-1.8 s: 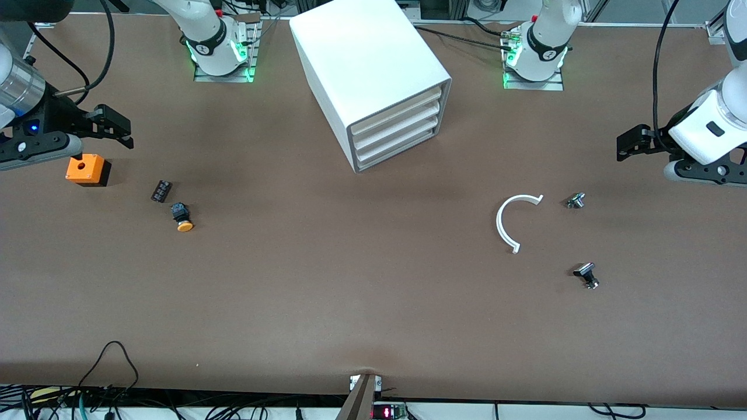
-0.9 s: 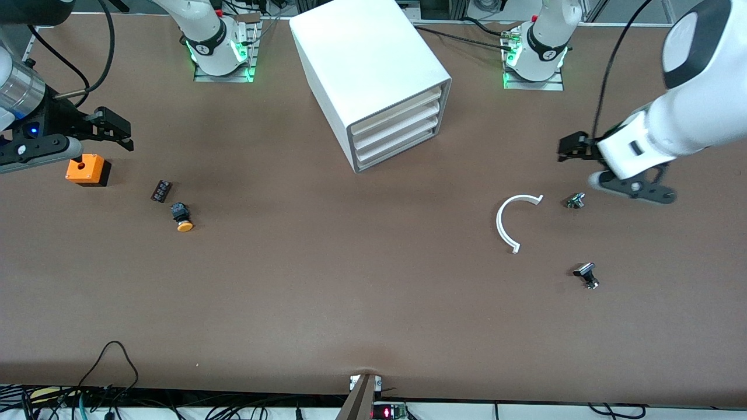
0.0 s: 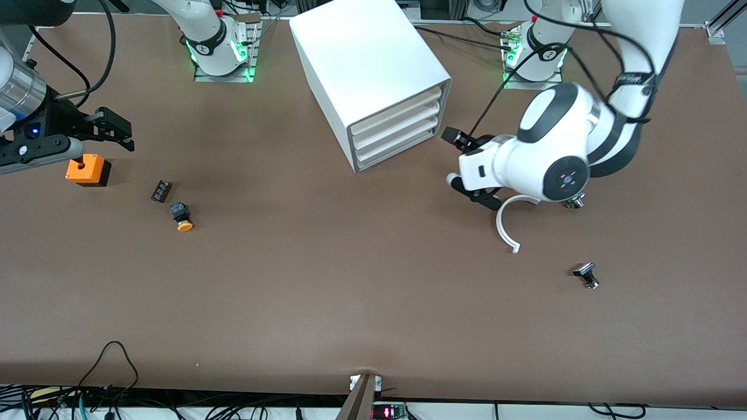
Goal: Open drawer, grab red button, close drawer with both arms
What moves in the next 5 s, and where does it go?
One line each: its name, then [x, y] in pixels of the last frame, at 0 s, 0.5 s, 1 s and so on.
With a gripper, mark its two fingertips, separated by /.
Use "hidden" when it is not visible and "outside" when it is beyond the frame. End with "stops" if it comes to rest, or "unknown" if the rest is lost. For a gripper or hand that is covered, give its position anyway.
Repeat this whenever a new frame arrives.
white drawer: [381, 85] [381, 85] [381, 85] [381, 85] [381, 85] [381, 85] [381, 85] [381, 87] [383, 91] [389, 105] [397, 122]
robot's left gripper: [445, 136]/[474, 154] [421, 140]/[447, 156] [408, 144]/[433, 158] [401, 141]/[422, 160] [396, 133]/[413, 155] [393, 128]/[407, 152] [390, 124]/[399, 144] [390, 128]/[395, 138] [391, 129]/[393, 134] [400, 141]/[401, 145] [408, 157]/[410, 160]

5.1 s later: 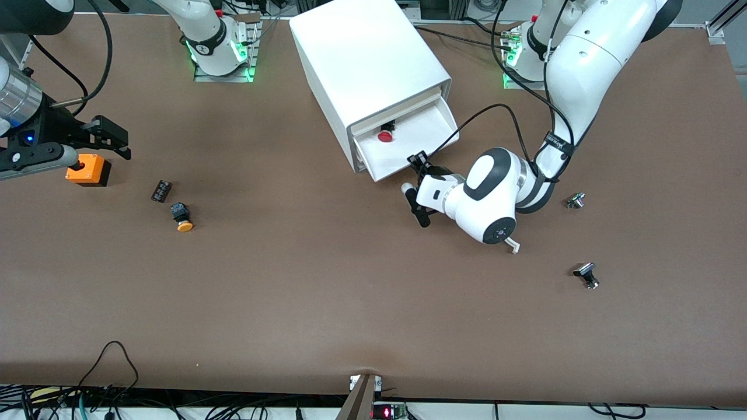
white drawer: [398, 125] [403, 133] [404, 136] stops
robot's left gripper: [409, 158]/[411, 162] [413, 165]/[415, 169] [412, 168]/[414, 172] [415, 175]/[421, 185] [425, 185]/[441, 208] [471, 185]/[492, 208] [503, 188]/[532, 207] [533, 191]/[568, 203] [546, 192]/[584, 200] stops
robot's right gripper: [80, 166]/[127, 156] [92, 178]/[138, 168] [115, 182]/[158, 168] [124, 182]/[168, 166] [145, 182]/[187, 165] [178, 180]/[219, 165] [241, 166]/[283, 157] [328, 152]/[368, 151] [377, 143]/[413, 147] [385, 146]/[419, 149] [384, 148]/[416, 151]

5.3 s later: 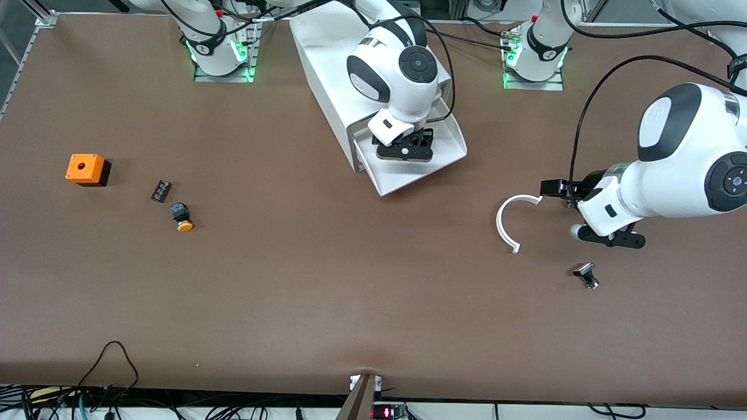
white drawer: [406, 140] [406, 140] [406, 140] [406, 140] [406, 140] [406, 140] [404, 137] [400, 128] [391, 110] [383, 92] [381, 86]
red button: hidden hidden hidden hidden hidden [148, 219] [135, 227] [128, 232] [136, 230] stops
robot's left gripper: [542, 191]/[580, 197] [542, 191]/[580, 197] [542, 191]/[579, 197] [523, 203]/[561, 203] [467, 208]/[501, 199] [437, 203]/[468, 187] [415, 187]/[444, 173] [405, 178]/[434, 164] [392, 164]/[420, 150] [382, 151]/[411, 138] [380, 148]/[408, 135]
robot's right gripper: [383, 149]/[414, 151] [390, 150]/[403, 151] [386, 154]/[398, 154] [347, 164]/[361, 164] [234, 195]/[249, 192] [151, 221]/[165, 216] [116, 247]/[128, 240] [124, 236]/[134, 231] [112, 239]/[138, 226] [78, 209]/[116, 193] [64, 159]/[108, 143]

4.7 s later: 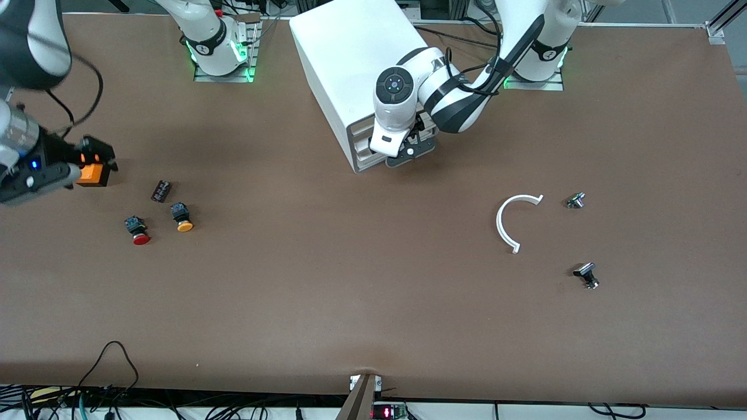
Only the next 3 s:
robot's left gripper: [381, 149]/[409, 136] [380, 148]/[408, 135] [430, 195]/[457, 176] [500, 212]/[529, 191] [558, 204]/[595, 186] [611, 175]/[656, 167] [623, 153]/[671, 157]
robot's right gripper: [72, 183]/[113, 167] [59, 158]/[104, 142] [64, 159]/[108, 142] [63, 159]/[107, 142] [57, 160]/[102, 144] stops

